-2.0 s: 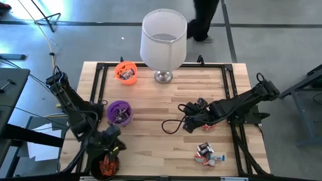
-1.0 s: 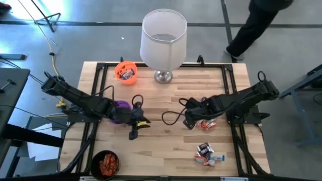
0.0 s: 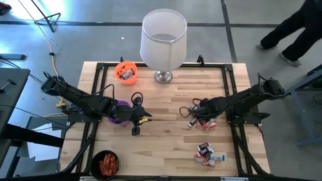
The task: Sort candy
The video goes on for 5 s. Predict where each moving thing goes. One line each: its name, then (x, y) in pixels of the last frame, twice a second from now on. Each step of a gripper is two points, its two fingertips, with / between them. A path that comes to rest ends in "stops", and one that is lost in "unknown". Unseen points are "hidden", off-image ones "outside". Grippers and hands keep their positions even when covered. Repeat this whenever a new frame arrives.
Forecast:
red wrapped candy: (208, 126) hidden hidden hidden hidden hidden hidden (194, 121) (186, 114) (177, 108) (174, 111)
robot's left gripper: (152, 116)/(152, 120) (150, 116)/(150, 120) (151, 115)/(151, 118) (151, 115)/(151, 118) (151, 115)/(151, 118) (151, 116)/(151, 119) (151, 116)/(151, 119) (155, 117)/(155, 120) (156, 118)/(156, 121) (159, 118)/(159, 121) (165, 120)/(164, 124)
robot's right gripper: (207, 117)/(213, 113) (204, 127)/(210, 124) (210, 127)/(212, 121) (210, 128)/(210, 121) (210, 128)/(211, 124) (211, 129)/(212, 128) (208, 123)/(208, 123) (190, 114)/(190, 114) (182, 107)/(182, 107) (175, 107)/(175, 107) (172, 110)/(172, 110)

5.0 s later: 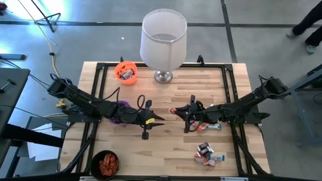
red wrapped candy: (174, 111) (173, 112) (173, 113) (173, 114) (173, 114) (172, 114) (161, 108) (132, 132) (117, 148) (113, 158) (109, 165)
robot's left gripper: (165, 120)/(164, 124) (168, 114)/(168, 120) (171, 111)/(171, 117) (173, 113)/(173, 119) (173, 116)/(173, 117) (173, 116)/(173, 117) (162, 108)/(162, 108) (128, 131)/(128, 131) (107, 156)/(107, 156) (105, 167)/(106, 167) (103, 164)/(105, 166)
robot's right gripper: (172, 110)/(172, 110) (171, 112)/(171, 111) (171, 114)/(171, 114) (171, 113)/(171, 113) (171, 113)/(171, 113) (171, 115)/(171, 111) (180, 116)/(181, 109) (186, 121)/(188, 116) (186, 116)/(188, 112) stops

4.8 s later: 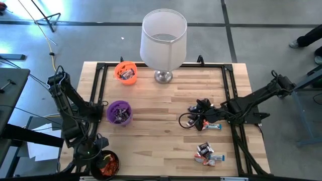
robot's left gripper: (103, 166)/(104, 167) (108, 158)/(110, 160) (137, 129)/(137, 133) (145, 121)/(145, 125) (146, 118)/(146, 123) (146, 117)/(146, 121) (146, 117)/(146, 121) (141, 117)/(141, 121) (139, 120)/(139, 124) stops
robot's right gripper: (188, 117)/(190, 112) (188, 119)/(190, 115) (198, 124)/(201, 120) (199, 132)/(203, 129) (198, 134)/(202, 130) (195, 132)/(198, 128) (199, 125)/(203, 124) (200, 127)/(204, 127) stops

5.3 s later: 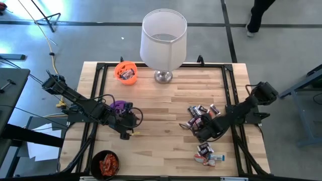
red wrapped candy: hidden hidden (173, 124) (167, 122) (168, 120) (169, 121) (169, 121) (169, 121) (168, 120) (164, 120) (143, 129)
robot's left gripper: (139, 120)/(139, 124) (141, 120)/(141, 124) (149, 119)/(149, 124) (156, 125)/(156, 129) (164, 123)/(164, 127) (166, 117)/(166, 121) (166, 117)/(166, 121) (170, 118)/(169, 122) (169, 120)/(169, 120) (167, 120)/(167, 120) (142, 124)/(142, 124)
robot's right gripper: (202, 129)/(202, 129) (190, 136)/(190, 136) (171, 125)/(171, 125) (167, 121)/(167, 121) (168, 123)/(168, 123) (169, 122)/(169, 122) (168, 121)/(168, 120) (166, 121)/(166, 121) (167, 120)/(167, 120) (170, 120)/(172, 115) (173, 120)/(175, 115)

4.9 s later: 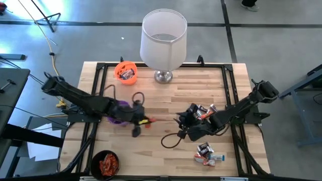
red wrapped candy: (150, 122) (118, 154) (115, 158) (112, 161) (109, 164) stops
robot's left gripper: (152, 121)/(152, 121) (120, 153)/(120, 153) (106, 158)/(106, 158) (100, 164)/(102, 166) (134, 134)/(135, 137) (145, 112)/(147, 115) (150, 116)/(152, 120) (156, 117)/(158, 120) (156, 116)/(157, 119) (156, 115)/(157, 119) (157, 113)/(158, 116)

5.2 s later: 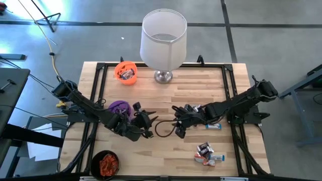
orange-red wrapped candy: hidden hidden hidden hidden hidden hidden hidden hidden (169, 111) (166, 109) (164, 108)
robot's left gripper: (156, 112)/(158, 116) (157, 110)/(159, 113) (158, 108)/(160, 111) (158, 109)/(160, 112) (158, 107)/(160, 111) (158, 107)/(160, 111) (158, 108)/(160, 111) (159, 109)/(161, 113) (162, 110)/(163, 113) (163, 109)/(164, 113) (163, 106)/(164, 109)
robot's right gripper: (172, 124)/(174, 120) (172, 126)/(174, 122) (201, 124)/(203, 120) (209, 119)/(208, 114) (205, 120)/(204, 115) (205, 119)/(205, 118) (203, 118)/(203, 118) (171, 112)/(171, 112) (170, 112)/(170, 112) (166, 109)/(166, 108) (163, 108)/(163, 108)

